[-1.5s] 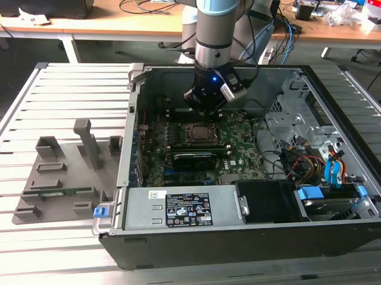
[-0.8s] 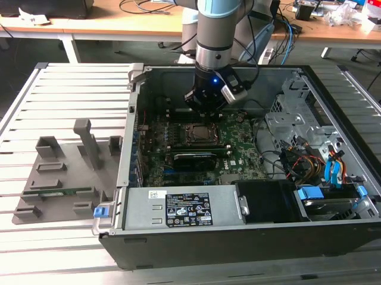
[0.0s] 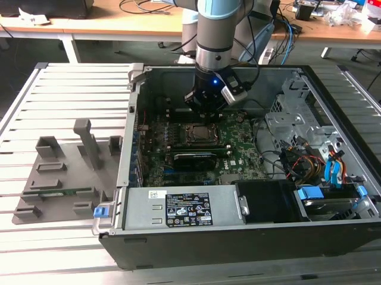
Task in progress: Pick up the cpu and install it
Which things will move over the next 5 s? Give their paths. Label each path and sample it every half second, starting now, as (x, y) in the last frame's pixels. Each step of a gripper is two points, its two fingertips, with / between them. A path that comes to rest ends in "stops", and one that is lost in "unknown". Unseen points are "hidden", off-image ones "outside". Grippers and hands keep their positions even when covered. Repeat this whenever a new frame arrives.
gripper: (206, 124)/(206, 125) (206, 124)/(206, 124) (207, 129)/(207, 129) (208, 136)/(208, 136) (209, 136)/(209, 136) (210, 129)/(210, 129) (211, 126)/(211, 126) (211, 126)/(211, 126) (211, 126)/(211, 126) (212, 132)/(212, 132) (213, 139)/(213, 139)

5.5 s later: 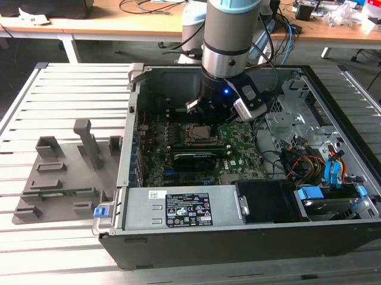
metal CPU socket lever: (209, 134) (205, 136) (203, 138) (202, 139) (201, 140) (200, 141) stops
gripper: (210, 138)/(210, 138) (200, 140)/(200, 140) (196, 142)/(196, 142) (193, 145)/(193, 145) (191, 147)/(191, 147) (189, 147)/(189, 147) (187, 147)/(186, 147) (184, 146)/(184, 146) stops

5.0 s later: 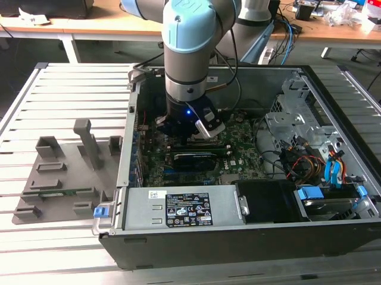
metal CPU socket lever: (198, 142) (198, 142) (198, 142) (200, 141) (207, 135) stops
gripper: (184, 145)/(184, 145) (184, 144)/(184, 144) (184, 145)/(183, 145) (184, 143)/(183, 143) (184, 139)/(184, 139) (184, 132)/(184, 133) (184, 132)/(184, 132) (197, 132)/(196, 132) (210, 131)/(210, 131) (224, 131)/(224, 131) (225, 131)/(224, 131)

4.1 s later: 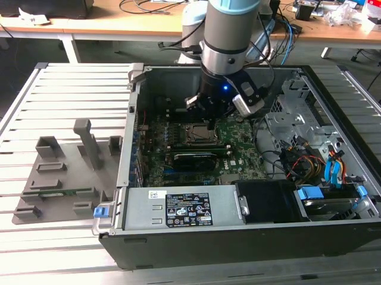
metal CPU socket lever: (210, 133) (208, 134) (207, 135) (206, 135) (205, 137) (201, 139) (199, 141) stops
gripper: (213, 131)/(212, 131) (224, 131)/(224, 131) (223, 131)/(223, 131) (210, 133)/(210, 133) (199, 139)/(199, 139) (191, 140)/(191, 140) (187, 146)/(186, 146) (185, 147)/(185, 147) (183, 146)/(183, 146) (183, 146)/(183, 146) (185, 143)/(185, 143)

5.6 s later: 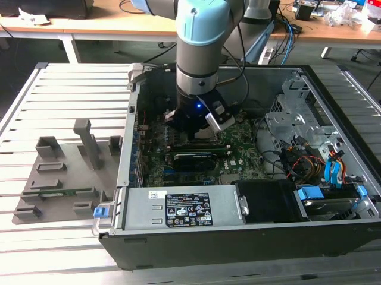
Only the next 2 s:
gripper: (192, 140)/(192, 140) (196, 134)/(196, 134) (198, 129)/(198, 129) (199, 122)/(199, 122) (199, 121)/(199, 121)

